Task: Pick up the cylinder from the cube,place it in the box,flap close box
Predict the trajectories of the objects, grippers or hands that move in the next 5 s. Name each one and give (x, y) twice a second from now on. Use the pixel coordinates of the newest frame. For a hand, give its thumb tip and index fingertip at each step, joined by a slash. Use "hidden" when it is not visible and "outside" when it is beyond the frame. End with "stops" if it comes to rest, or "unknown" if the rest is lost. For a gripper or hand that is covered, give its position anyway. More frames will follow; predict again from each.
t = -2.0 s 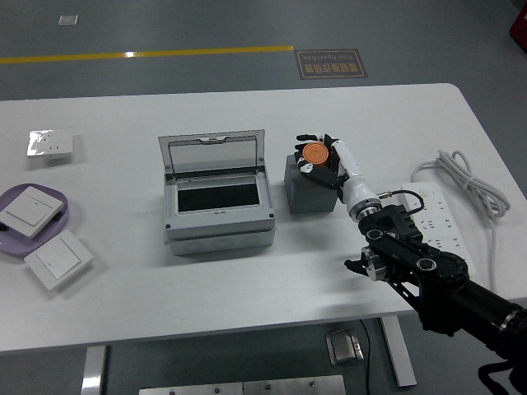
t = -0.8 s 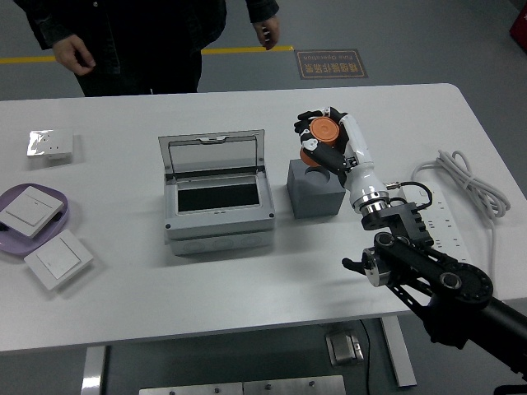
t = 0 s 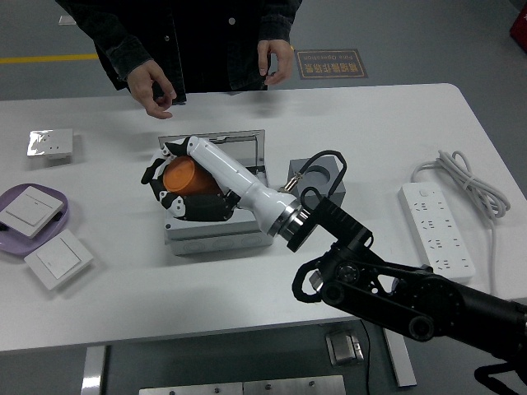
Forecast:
orange cylinder: (191, 179) (210, 187) (224, 181) (220, 193) (216, 196) (214, 197) (214, 197) (212, 201) (210, 198) (205, 198) hidden
five-fingered robot hand: (152, 182)/(150, 166) (192, 202)/(184, 167) (211, 191)/(205, 157) (184, 205)/(194, 156) (174, 157)/(197, 106) (179, 129)/(206, 89) (193, 121)/(218, 87) (195, 119)/(221, 86) (195, 132)/(220, 99) (199, 144)/(222, 112) (209, 138)/(231, 106)
human hand on the left: (175, 97)/(170, 116) (187, 131)/(153, 170) (186, 136)/(161, 177) (186, 136)/(161, 177) (186, 136)/(161, 178) (185, 137)/(161, 178) (182, 137)/(162, 178) (185, 135)/(165, 177) stops
human hand on the right: (263, 74)/(267, 83) (246, 130)/(274, 162) (239, 131)/(268, 167) (240, 130)/(268, 169) (241, 132)/(268, 170) (243, 132)/(268, 172) (272, 155)/(274, 179) (235, 181)/(225, 189) (251, 174)/(236, 187) (224, 169)/(212, 184) (249, 138)/(262, 175)

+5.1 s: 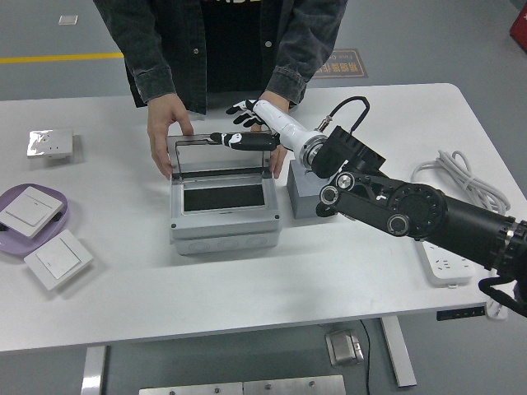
gray box with clear flap: (224, 193) (224, 202) stops
five-fingered robot hand: (211, 137)/(233, 105) (201, 174)/(212, 142) (204, 205)/(212, 172) (283, 109)/(291, 84) (387, 135)/(394, 115) (375, 128)/(390, 106) (393, 122)/(404, 99) (402, 118)/(414, 95) (406, 117)/(417, 94) (404, 118)/(414, 97) (403, 120)/(412, 101)
human hand on the left: (189, 135)/(169, 178) (194, 140)/(169, 178) (168, 124)/(142, 156) (51, 81)/(20, 81) outside outside outside outside outside outside outside
human hand on the right: (254, 132)/(273, 173) (253, 134)/(276, 178) (253, 137)/(275, 159) outside outside outside outside outside outside outside outside

